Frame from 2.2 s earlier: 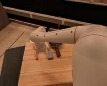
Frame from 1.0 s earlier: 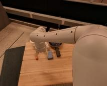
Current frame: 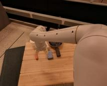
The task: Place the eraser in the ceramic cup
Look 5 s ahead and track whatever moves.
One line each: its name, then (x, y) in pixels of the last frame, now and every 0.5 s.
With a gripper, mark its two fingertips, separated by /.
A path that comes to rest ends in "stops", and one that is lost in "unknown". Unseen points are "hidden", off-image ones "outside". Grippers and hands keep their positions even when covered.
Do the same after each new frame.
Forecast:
robot's right gripper: (37, 56)/(47, 54) (39, 47)/(49, 45) (42, 47)/(52, 45) (50, 45)/(60, 45) (52, 45)/(61, 46) (55, 46)/(64, 47) (54, 49)/(62, 49) (54, 51)/(62, 52) (53, 51)/(61, 51) (53, 52)/(61, 52) (55, 53)/(59, 53)

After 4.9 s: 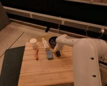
black eraser: (58, 52) (57, 51) (53, 46) (48, 37) (44, 36) (39, 36) (34, 35) (32, 34) (30, 33) (28, 33) (29, 33)
robot's right gripper: (54, 52)/(60, 53) (56, 51)/(57, 51) (52, 45)/(53, 45) (48, 36)/(49, 36) (48, 36)/(49, 36) (42, 34)/(43, 34) (34, 35)/(35, 35) (30, 35)/(30, 34) (29, 34)/(29, 33) stops

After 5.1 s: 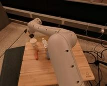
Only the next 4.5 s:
black eraser: (29, 34) (29, 35) (29, 36) (30, 37) (30, 37) (30, 38) (30, 38) stops
robot's right gripper: (29, 34)/(29, 34) (28, 36)/(29, 36) (28, 37)/(29, 37) (29, 37)/(30, 37) (30, 38)/(30, 38) (30, 39)/(30, 39) (30, 39)/(30, 39) (29, 41)/(32, 39) (27, 43)/(34, 37) (27, 43)/(34, 37)

